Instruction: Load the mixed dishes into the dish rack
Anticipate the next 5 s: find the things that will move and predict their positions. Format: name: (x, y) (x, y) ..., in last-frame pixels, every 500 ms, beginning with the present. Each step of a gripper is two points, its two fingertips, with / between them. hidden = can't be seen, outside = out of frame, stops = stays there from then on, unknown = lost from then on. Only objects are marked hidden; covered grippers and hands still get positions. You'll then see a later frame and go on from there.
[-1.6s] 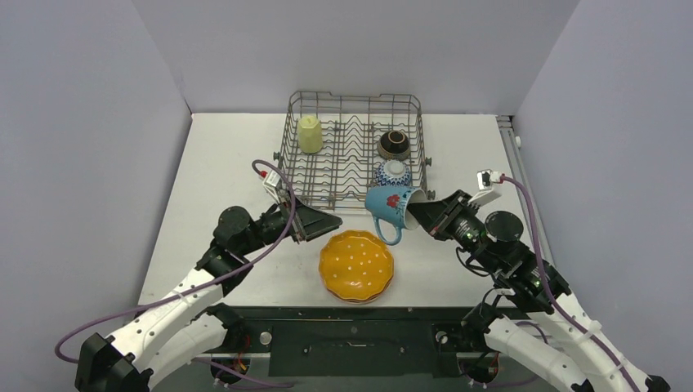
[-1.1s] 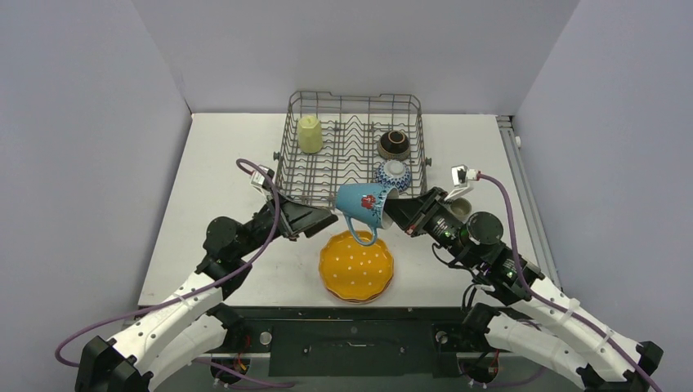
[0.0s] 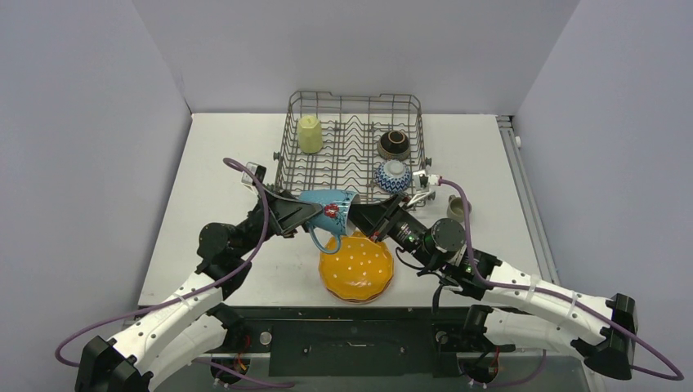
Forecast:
blue floral mug: (328, 211) (326, 210) (324, 208) (325, 209) (328, 208) (332, 200) (327, 182) (319, 164) (312, 157) stops
robot's left gripper: (334, 207)/(321, 204) (333, 206)/(319, 205) (332, 206)/(321, 205) (332, 206)/(323, 205) (334, 206)/(326, 205) (337, 202)/(334, 199) (323, 181)/(330, 176) (307, 164)/(324, 157) (293, 152)/(315, 145) stops
robot's right gripper: (343, 206)/(345, 205) (342, 203)/(343, 203) (339, 203)/(341, 203) (340, 203)/(342, 203) (350, 201)/(356, 201) (371, 206)/(378, 205) (394, 217)/(403, 215) (409, 224)/(421, 222) (423, 229)/(437, 227) (427, 232)/(443, 229) (429, 231)/(447, 228)

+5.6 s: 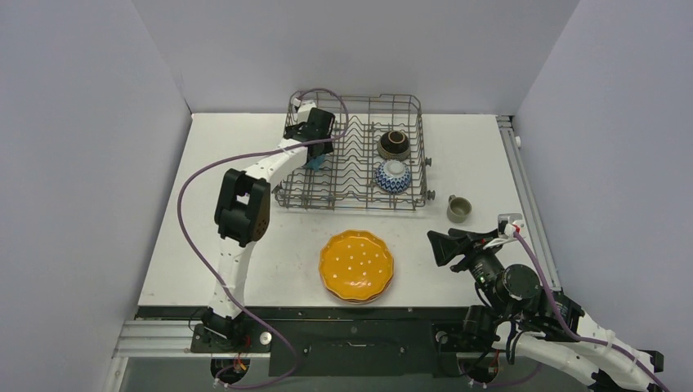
robot's left gripper: (299, 152)/(319, 147) (296, 152)/(317, 149) (295, 154)/(316, 150) (292, 156)/(317, 152) (287, 155)/(315, 150) (288, 147)/(319, 142) (302, 151)/(334, 149) (305, 179)/(337, 186) (302, 216)/(331, 228) (296, 228)/(324, 241) (293, 228)/(321, 242)
robot's right gripper: (429, 231)/(448, 228) (429, 231)/(448, 228) (428, 232)/(448, 229) (424, 234)/(447, 230) (430, 230)/(453, 227) (444, 219)/(470, 220) (440, 212)/(471, 215) (459, 204)/(487, 213) (470, 207)/(491, 217) (467, 208)/(484, 218) (464, 210)/(478, 218)

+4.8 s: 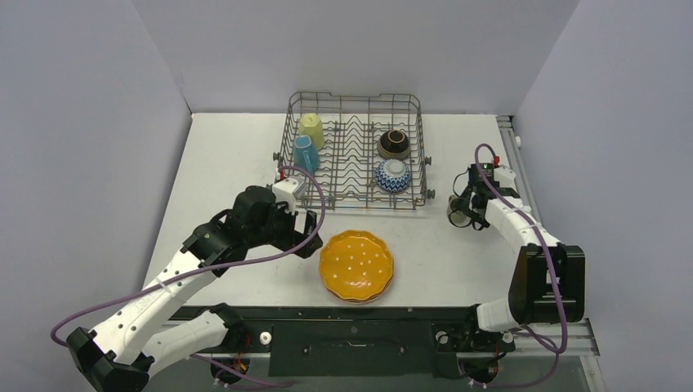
small grey-beige cup: (459, 209) (458, 209) (457, 209) (460, 204) (464, 198) (453, 196) (438, 194) (415, 194) (371, 208) (346, 214) (329, 220)
robot's left gripper: (293, 229)/(321, 242) (292, 228)/(320, 241) (292, 227)/(320, 241) (290, 227)/(319, 240) (290, 226)/(318, 239) (298, 222)/(324, 233) (317, 224)/(338, 232) (330, 214)/(342, 223) (328, 209)/(335, 222) (324, 206)/(330, 225) (321, 209)/(325, 234)
robot's right gripper: (465, 210)/(480, 220) (463, 211)/(473, 218) (467, 213)/(469, 215) (470, 209)/(472, 210) (474, 205)/(477, 207) (460, 205)/(463, 207) (449, 199)/(452, 200) (421, 194)/(422, 196) (371, 210)/(373, 211) (354, 214)/(355, 215) (335, 221)/(336, 221)

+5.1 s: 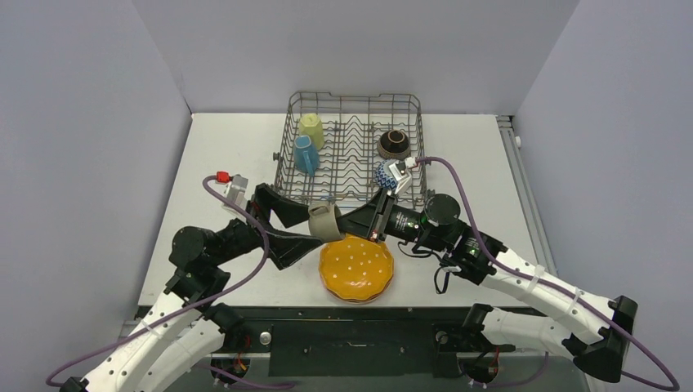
small grey-beige cup: (325, 222) (318, 223) (316, 223) (314, 221) (314, 219) (315, 209) (311, 194) (301, 180) hidden (300, 170) (303, 172)
robot's left gripper: (319, 209)/(323, 237) (318, 210)/(317, 243) (319, 213)/(318, 244) (319, 216)/(318, 239) (318, 215)/(319, 236) (317, 212)/(320, 230) (305, 195)/(319, 201) (287, 185)/(307, 183) (285, 175)/(305, 168) (291, 175)/(310, 168) (292, 179)/(310, 171)
robot's right gripper: (332, 222)/(333, 222) (324, 223)/(325, 223) (321, 224)/(322, 225) (319, 223)/(320, 223) (322, 222)/(324, 223) (346, 218)/(350, 218) (379, 211)/(386, 211) (387, 217)/(396, 217) (391, 221)/(401, 219) (394, 226)/(404, 225) (396, 230)/(405, 228)

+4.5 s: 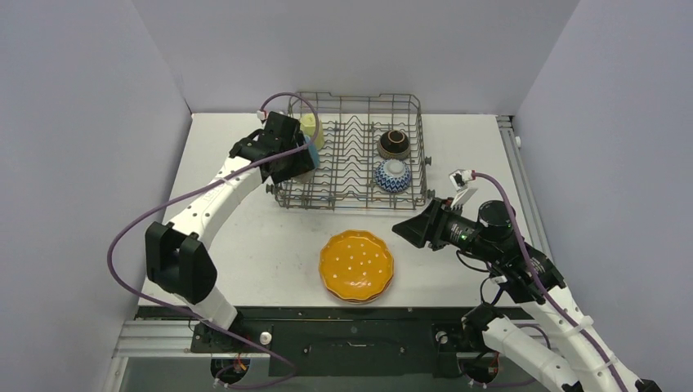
small grey-beige cup: (300, 170) (303, 172) (304, 174) (305, 179) (304, 187) (306, 190) (308, 193) (309, 194) (309, 194) (309, 194) hidden
robot's left gripper: (291, 176)/(310, 169) (292, 179)/(310, 171) (296, 178)/(313, 170) (296, 183)/(314, 175) (295, 191)/(312, 184) (295, 195)/(312, 187) (293, 194)/(318, 183) (289, 193)/(317, 182) (284, 184)/(314, 174) (288, 178)/(319, 169) (304, 212)/(333, 198)
robot's right gripper: (394, 226)/(404, 225) (396, 230)/(405, 229) (396, 233)/(406, 231) (395, 233)/(405, 232) (394, 233)/(404, 232) (394, 234)/(405, 234) (395, 235)/(405, 234) (396, 235)/(406, 234) (397, 236)/(408, 236) (406, 228)/(419, 226) (417, 220)/(431, 220)

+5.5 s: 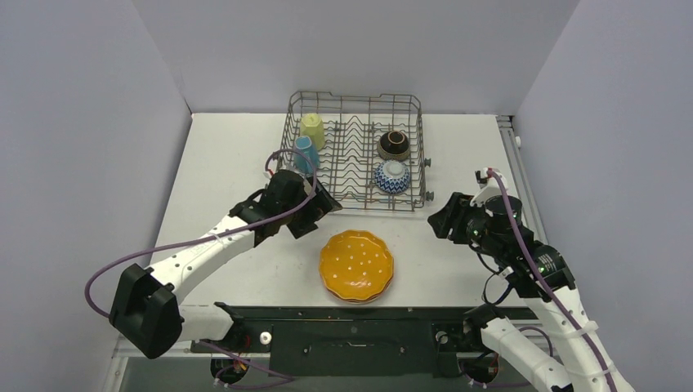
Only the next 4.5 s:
orange polka-dot plate: (356, 265) (356, 265) (356, 265) (356, 265) (357, 267) (358, 272) (355, 289) (354, 299) stops
robot's left gripper: (316, 225)/(340, 206) (310, 244)/(337, 230) (313, 269)/(342, 261) (315, 274)/(344, 268) (323, 273)/(342, 269) (324, 282)/(344, 279) (320, 304)/(339, 303) (318, 313)/(336, 314) (313, 298)/(344, 298) (313, 258)/(346, 254)
robot's right gripper: (430, 218)/(446, 219) (409, 243)/(426, 245) (386, 254)/(405, 256) (380, 258)/(396, 262) (378, 259)/(389, 262) (380, 260)/(390, 264) (376, 273)/(386, 275) (376, 283)/(387, 285) (369, 279)/(388, 279) (385, 258)/(407, 257)

